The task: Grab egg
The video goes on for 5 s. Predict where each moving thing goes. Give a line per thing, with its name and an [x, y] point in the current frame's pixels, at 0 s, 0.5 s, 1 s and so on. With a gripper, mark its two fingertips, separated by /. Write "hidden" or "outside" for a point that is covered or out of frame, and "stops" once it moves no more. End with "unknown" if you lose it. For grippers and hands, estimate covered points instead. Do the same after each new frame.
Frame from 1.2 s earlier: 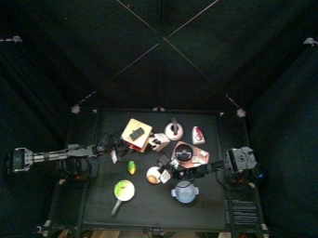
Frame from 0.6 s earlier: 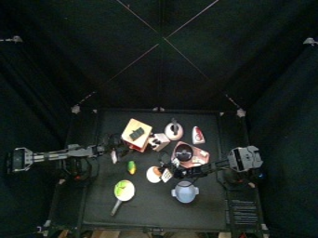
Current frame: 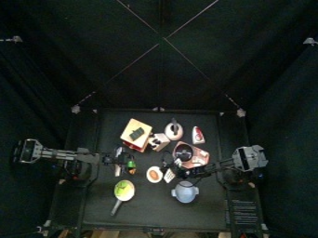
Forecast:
robot's left gripper: [134, 158]/[133, 169] [144, 166]/[140, 177] [148, 170]/[143, 180] [150, 171]/[144, 180] [149, 168]/[143, 176] [152, 168]/[145, 175] [152, 168]/[146, 176] [148, 169]/[146, 181] [147, 170]/[145, 181] [144, 171]/[139, 182] [145, 170]/[140, 180]
robot's right gripper: [159, 171]/[163, 166] [164, 171]/[168, 166] [165, 171]/[169, 166] [165, 171]/[169, 166] [166, 171]/[169, 166] [166, 171]/[169, 166] [165, 175]/[168, 171] [163, 177]/[167, 172] [160, 175]/[164, 171] [157, 173]/[161, 169] [155, 172]/[158, 168]

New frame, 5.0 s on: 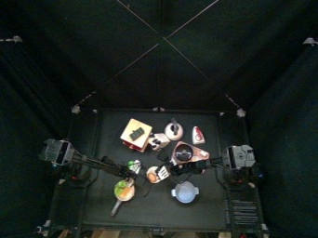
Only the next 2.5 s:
robot's left gripper: [145, 170]/[140, 180] [148, 171]/[142, 181] [149, 172]/[144, 182] [150, 171]/[146, 181] stops

